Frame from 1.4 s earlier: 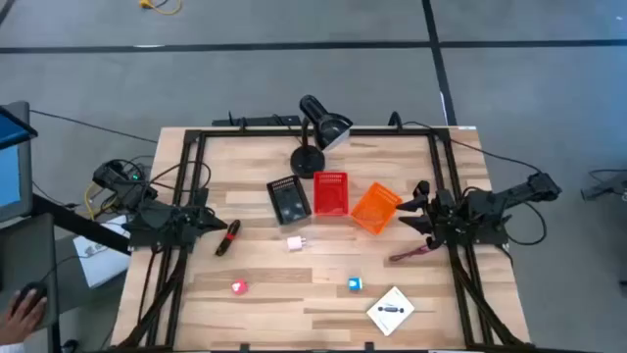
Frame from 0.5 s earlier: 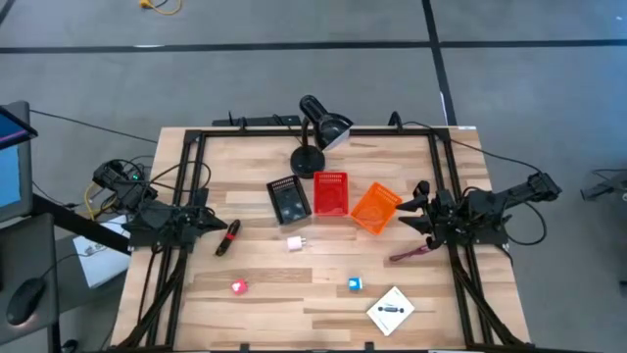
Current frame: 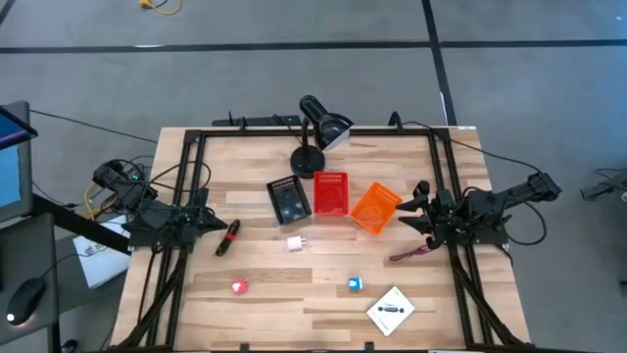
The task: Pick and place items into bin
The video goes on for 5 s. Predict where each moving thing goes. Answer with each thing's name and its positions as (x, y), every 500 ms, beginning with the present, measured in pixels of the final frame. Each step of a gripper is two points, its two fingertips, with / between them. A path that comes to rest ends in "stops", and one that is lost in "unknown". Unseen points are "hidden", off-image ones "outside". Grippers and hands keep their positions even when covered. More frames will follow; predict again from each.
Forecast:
robot's left gripper: (228, 227)/(228, 227) (228, 227)/(228, 227) (228, 227)/(228, 227) (228, 227)/(228, 227) (229, 226)/(229, 226) (228, 228)/(228, 228) (230, 222)/(230, 222) (203, 224)/(203, 224) (208, 226)/(208, 226) (227, 209)/(227, 209) (230, 200)/(229, 208)

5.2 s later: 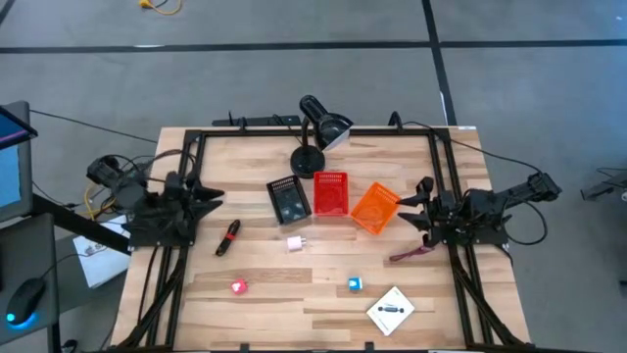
robot's left gripper: (225, 193)/(224, 202) (230, 200)/(234, 209) (229, 218)/(236, 226) (228, 224)/(237, 232) (223, 232)/(231, 241) (227, 236)/(233, 244) (255, 226)/(257, 228) (297, 203)/(298, 205) (291, 201)/(293, 203) (290, 200)/(295, 203) (294, 193)/(300, 200)

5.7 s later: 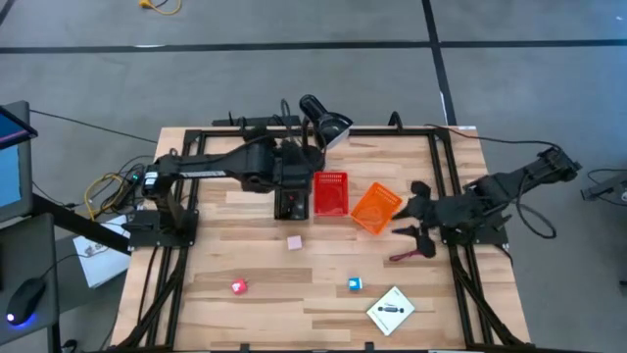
maroon bundled cable: (412, 253) hidden hidden hidden (359, 240) (327, 211) (303, 192) (299, 192) stops
robot's left gripper: (274, 143)/(280, 152) (260, 130)/(268, 139) (259, 129)/(267, 139) (260, 131)/(268, 141) (259, 129)/(267, 139) (259, 129)/(267, 138) (259, 127)/(266, 137) (259, 128)/(266, 137) (260, 131)/(268, 141) (261, 133)/(268, 143) (264, 145)/(270, 156)
robot's right gripper: (393, 232)/(392, 221) (401, 260)/(402, 249) (404, 265)/(403, 254) (399, 258)/(399, 251) (372, 254)/(372, 254) (324, 190)/(324, 189) (292, 176)/(292, 176) (298, 181)/(298, 181) (298, 183)/(299, 183) (294, 185)/(298, 182) (301, 221)/(299, 216)

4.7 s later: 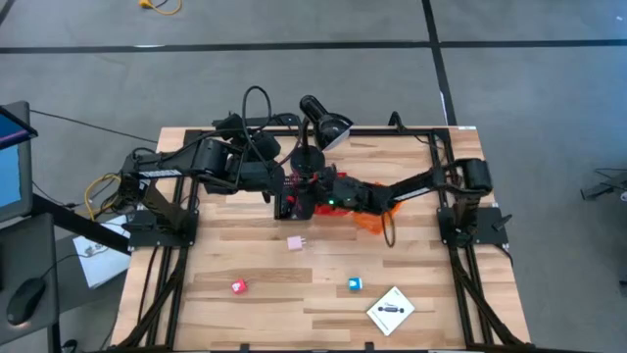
robot's left gripper: (261, 133)/(268, 143) (253, 154)/(260, 165) (233, 198)/(239, 205) (245, 252)/(248, 260) (235, 261)/(238, 270) (231, 258)/(234, 267) (226, 257)/(231, 267) (243, 274)/(248, 286) (237, 276)/(242, 288) (241, 279)/(245, 292) (236, 280)/(240, 294)
robot's right gripper: (288, 190)/(292, 186) (324, 225)/(323, 219) (358, 221)/(359, 213) (356, 215)/(357, 207) (356, 208)/(358, 201) stops

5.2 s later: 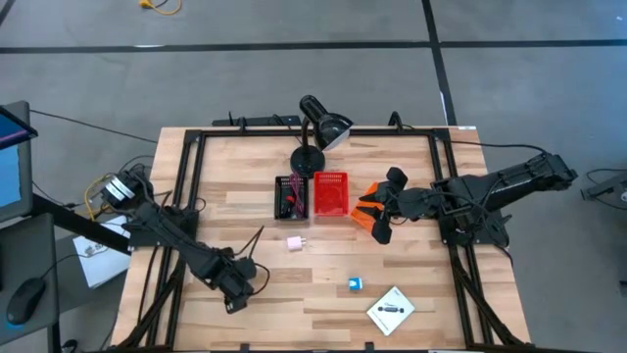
robot's left gripper: (239, 279)/(242, 291) (254, 261)/(257, 270) (312, 200)/(316, 208) (329, 177)/(331, 185) (334, 180)/(334, 189) (332, 182)/(333, 192) (331, 183)/(332, 193) (329, 183)/(330, 193) (311, 190)/(310, 202) (271, 192)/(273, 205) (289, 242)/(288, 254)
robot's right gripper: (358, 207)/(360, 200) (358, 207)/(360, 200) (370, 215)/(373, 208) (389, 223)/(393, 217) (389, 222)/(393, 215) (388, 222)/(392, 216) (388, 222)/(392, 216) (388, 222)/(392, 216) (388, 223)/(392, 217) (381, 232)/(385, 226) (376, 242)/(380, 236)

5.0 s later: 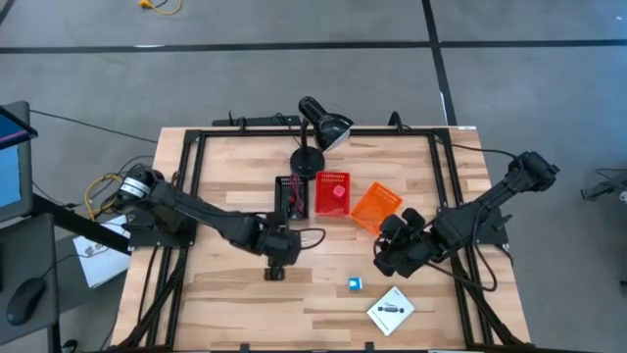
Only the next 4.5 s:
pale pink charger plug: hidden (295, 243) hidden hidden hidden hidden hidden hidden hidden (324, 202)
robot's left gripper: (289, 242)/(288, 254) (293, 229)/(294, 242) (297, 236)/(296, 251) (300, 228)/(301, 242) (302, 232)/(300, 247) (300, 232)/(298, 247) (302, 232)/(300, 246) (327, 233)/(325, 244) (324, 192)/(322, 204) (330, 202)/(325, 212)

